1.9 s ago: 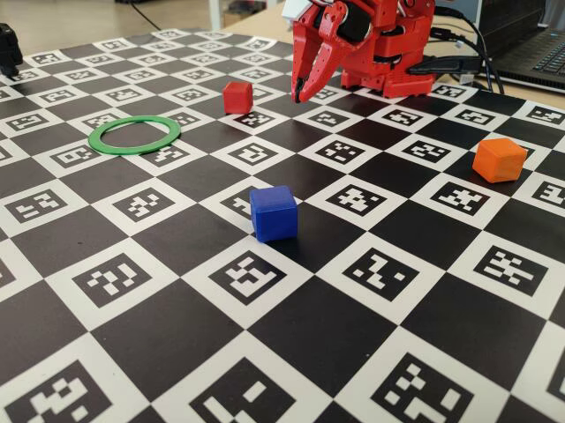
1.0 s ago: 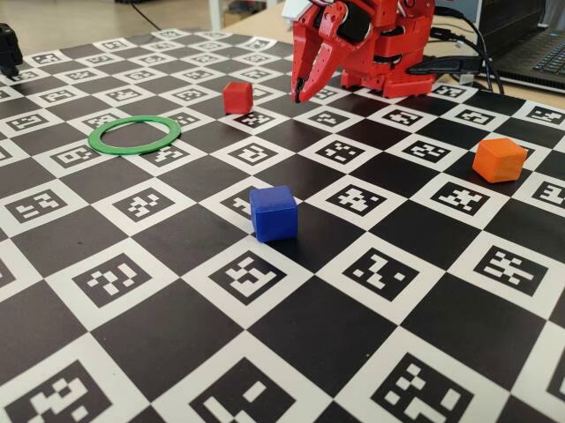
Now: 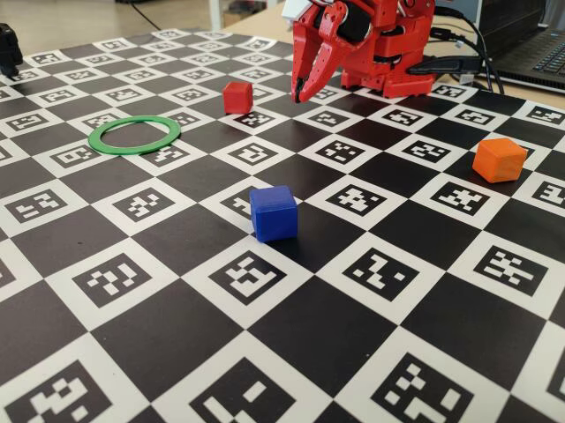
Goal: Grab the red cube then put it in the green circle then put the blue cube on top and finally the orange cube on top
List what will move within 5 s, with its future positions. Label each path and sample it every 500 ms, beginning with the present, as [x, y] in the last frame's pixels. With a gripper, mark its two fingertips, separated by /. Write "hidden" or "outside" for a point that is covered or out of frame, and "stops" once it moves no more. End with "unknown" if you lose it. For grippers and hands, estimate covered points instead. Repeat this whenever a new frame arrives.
red robot gripper: [302, 100]/[296, 101] [303, 101]/[296, 102] [303, 101]/[296, 102] [312, 93]/[306, 93] [317, 49]/[313, 48] [287, 25]/[304, 25] [237, 28]/[287, 31] [209, 45]/[272, 52] [201, 66]/[263, 72] [201, 88]/[261, 93] [202, 102]/[258, 106]

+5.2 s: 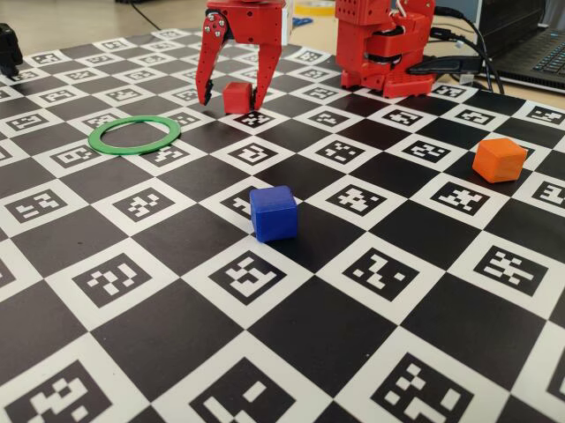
red cube: [237, 98] [234, 98] [240, 94] [225, 67] [198, 49] [173, 52] [160, 79] [155, 100] [138, 104] [139, 112] [141, 119]
red robot gripper: [203, 105]/[256, 109] [217, 108]/[252, 110] [222, 105]/[257, 105] [206, 80]/[244, 79] [178, 63]/[216, 61] [153, 69]/[191, 63] [140, 98]/[177, 89] [137, 120]/[171, 109] [117, 123]/[154, 113] [119, 131]/[156, 121] [121, 138]/[157, 127]

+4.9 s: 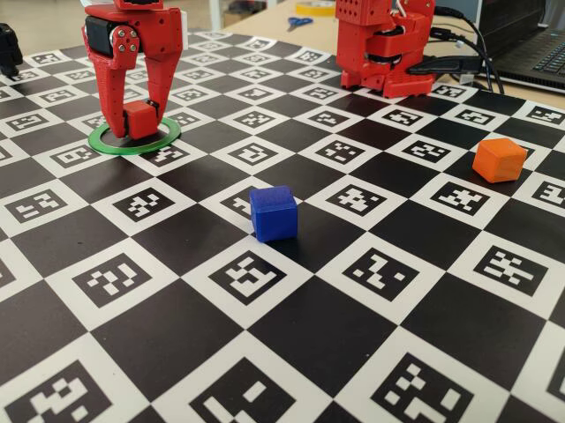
red robot gripper: [120, 137]/[157, 127] [121, 139]/[158, 128] [118, 139]/[160, 126] [111, 132]/[161, 120] [105, 126]/[162, 113] outside outside outside [165, 28]/[255, 41] [182, 119]/[281, 123] [220, 179]/[314, 173]

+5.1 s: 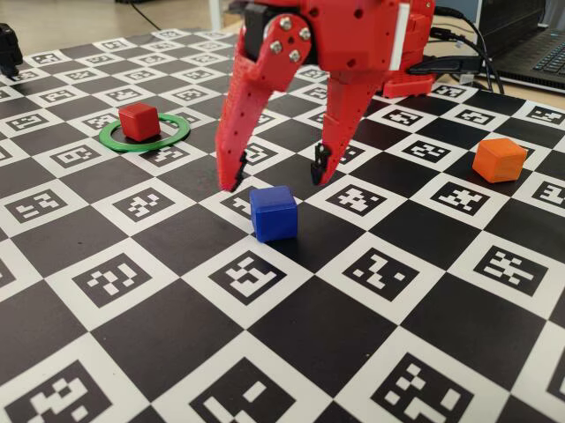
blue cube: [274, 213] [274, 213] [271, 214] [269, 215] [267, 216] [265, 206] [250, 149] [216, 83] [181, 68] [146, 53] [139, 68]
red robot gripper: [228, 190]/[320, 183] [224, 204]/[314, 196] [223, 213]/[307, 204] [221, 222]/[300, 213] [223, 230]/[294, 219] [234, 218]/[290, 208] [220, 163]/[275, 149] [187, 97]/[239, 87] [155, 81]/[202, 71] [124, 64]/[165, 54] [118, 79]/[155, 70]

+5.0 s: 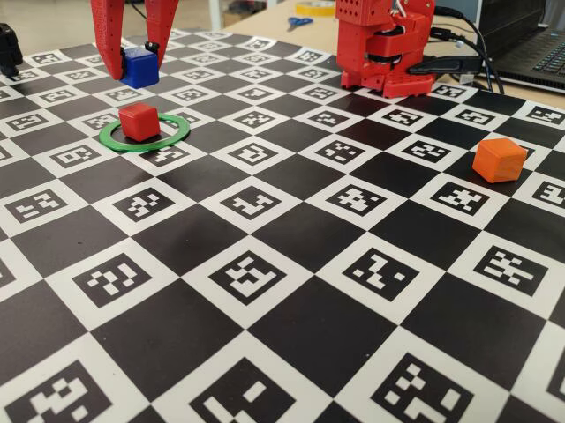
blue cube: [139, 68] [135, 78] [139, 93] stops
red robot gripper: [118, 79]/[155, 70] [113, 89]/[151, 79] [119, 105]/[155, 94] [109, 107]/[155, 94] [111, 86]/[166, 75] [144, 46]/[205, 39] [200, 20]/[260, 23] [275, 36]/[326, 36] [347, 66]/[393, 58] [411, 80]/[454, 73] [452, 88]/[499, 84]

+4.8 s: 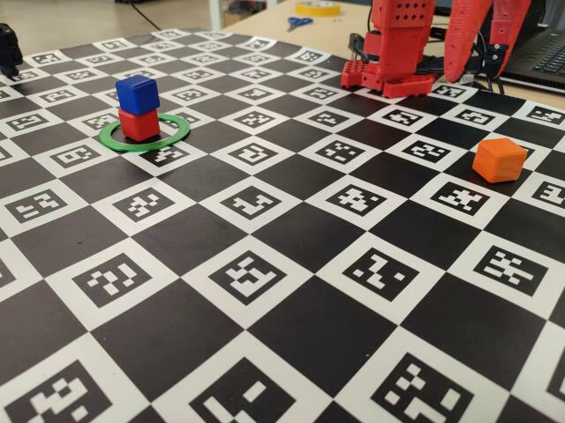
orange cube: [500, 160] [500, 160] [500, 160] [500, 160] [500, 160] [500, 160] [500, 160] [498, 161] [497, 161] [491, 157] [468, 134]
red robot gripper: [452, 82]/[492, 78] [451, 97]/[509, 93] [458, 113]/[530, 110] [485, 133]/[554, 129] [465, 152]/[537, 149] [450, 165]/[524, 159] [459, 171]/[524, 164] [462, 173]/[522, 164] [465, 175]/[519, 164] [464, 173]/[511, 159] [443, 150]/[486, 135]

